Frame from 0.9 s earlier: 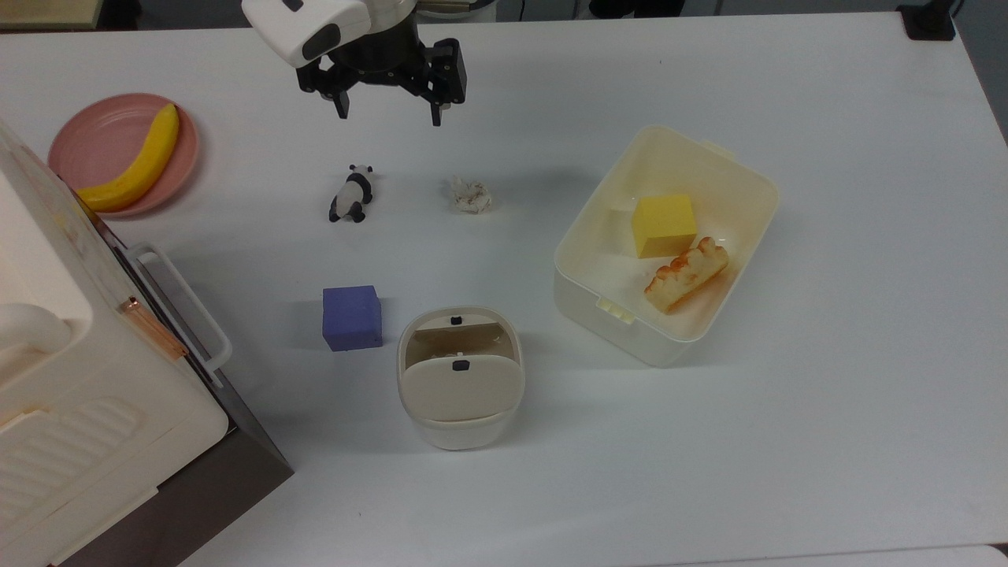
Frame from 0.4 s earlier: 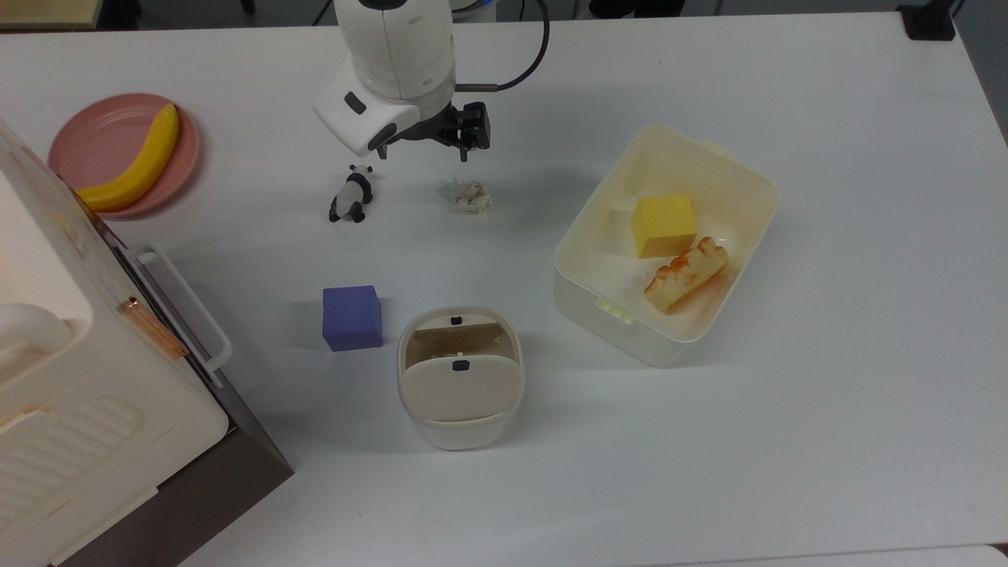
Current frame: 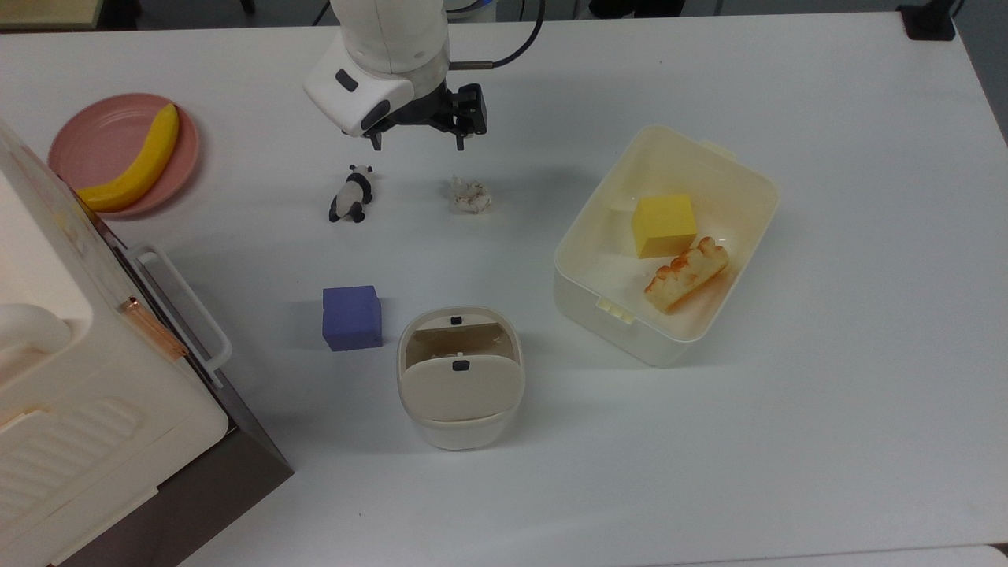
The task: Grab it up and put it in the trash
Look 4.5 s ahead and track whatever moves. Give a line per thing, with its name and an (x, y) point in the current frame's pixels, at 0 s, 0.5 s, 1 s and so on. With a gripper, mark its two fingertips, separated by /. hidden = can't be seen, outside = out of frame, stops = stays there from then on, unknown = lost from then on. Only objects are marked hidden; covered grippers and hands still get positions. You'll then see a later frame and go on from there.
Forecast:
crumpled white paper: (471, 195) (471, 195) (468, 195) (470, 195) (472, 195) (475, 221) (471, 255) (458, 302) hidden (433, 359)
gripper: (383, 143)/(458, 143) (383, 139)/(458, 138) (386, 132)/(460, 129) (402, 149)/(472, 145) (434, 173)/(495, 164) (454, 199)/(483, 194) (464, 223)/(465, 223) (452, 268)/(454, 268) (422, 318)/(479, 326) (391, 179)/(473, 197)

